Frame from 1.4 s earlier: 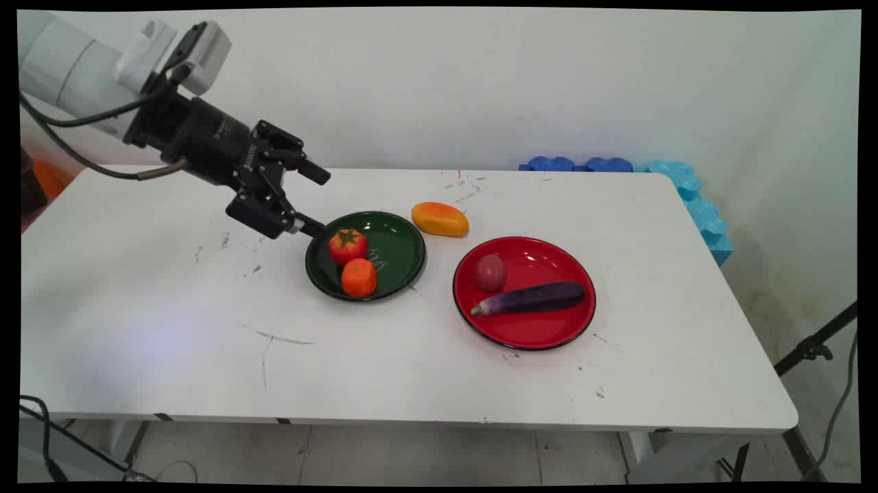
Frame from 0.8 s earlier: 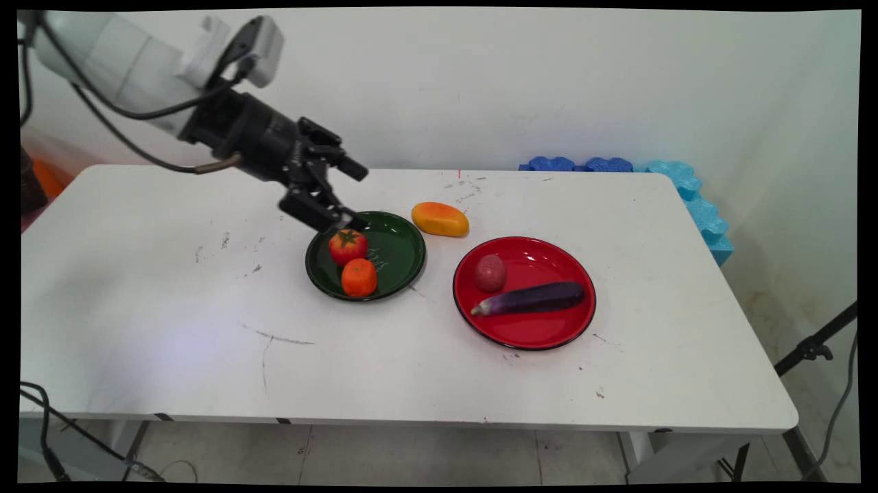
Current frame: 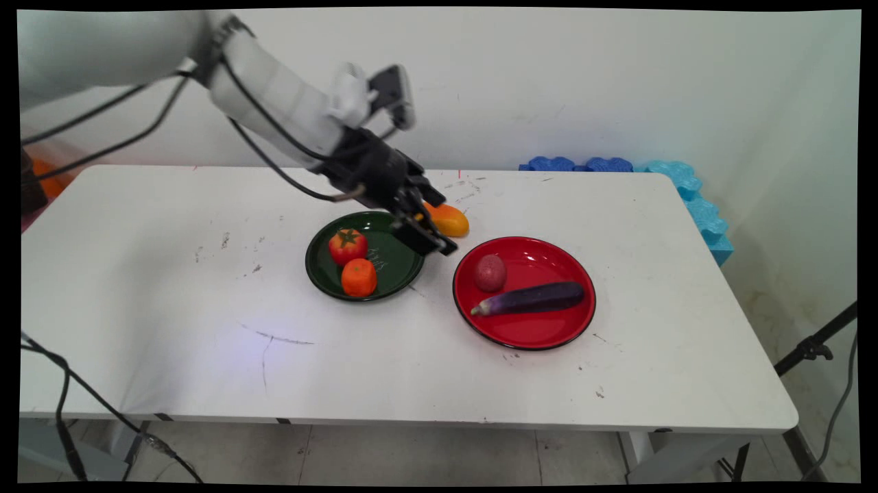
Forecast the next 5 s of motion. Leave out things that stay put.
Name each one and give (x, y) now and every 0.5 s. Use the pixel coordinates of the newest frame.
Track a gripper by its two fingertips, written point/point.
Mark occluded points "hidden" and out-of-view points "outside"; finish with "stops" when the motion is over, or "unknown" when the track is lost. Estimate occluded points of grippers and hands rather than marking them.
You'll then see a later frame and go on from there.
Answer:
purple eggplant: (531, 299) (531, 299) (531, 299) (531, 299) (531, 299) (531, 299) (531, 300) (533, 294) (536, 280) (539, 266) (514, 272)
black robot gripper: (453, 251)/(442, 201) (485, 271)/(472, 224) (517, 292)/(502, 246) (523, 298)/(510, 255) (529, 305)/(519, 264) (530, 306)/(522, 274) (530, 308)/(525, 283) (532, 302)/(530, 281) (538, 288)/(536, 268) (544, 274)/(542, 254) (515, 279)/(516, 257)

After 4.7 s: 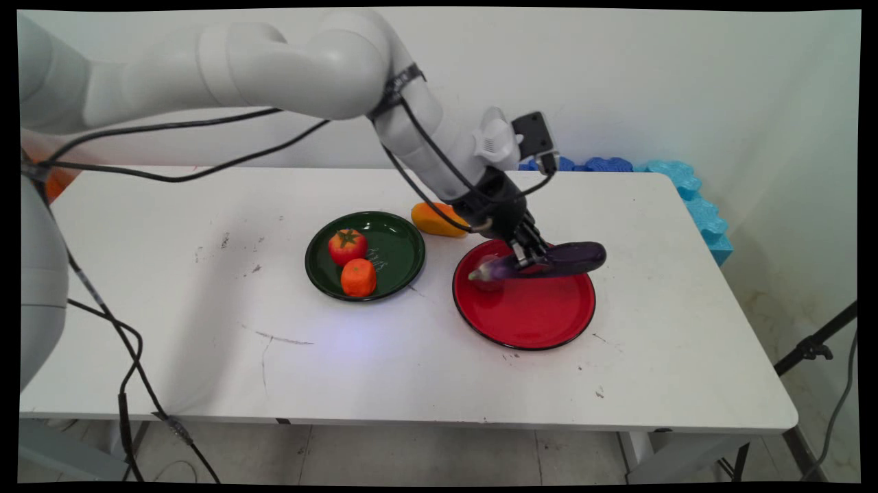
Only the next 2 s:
purple eggplant: (540, 262) (498, 279) (446, 306) (415, 333) (401, 357)
black robot gripper: (546, 270)/(545, 249) (496, 287)/(498, 264) (439, 316)/(445, 292) (407, 343)/(414, 320) (390, 367)/(398, 344)

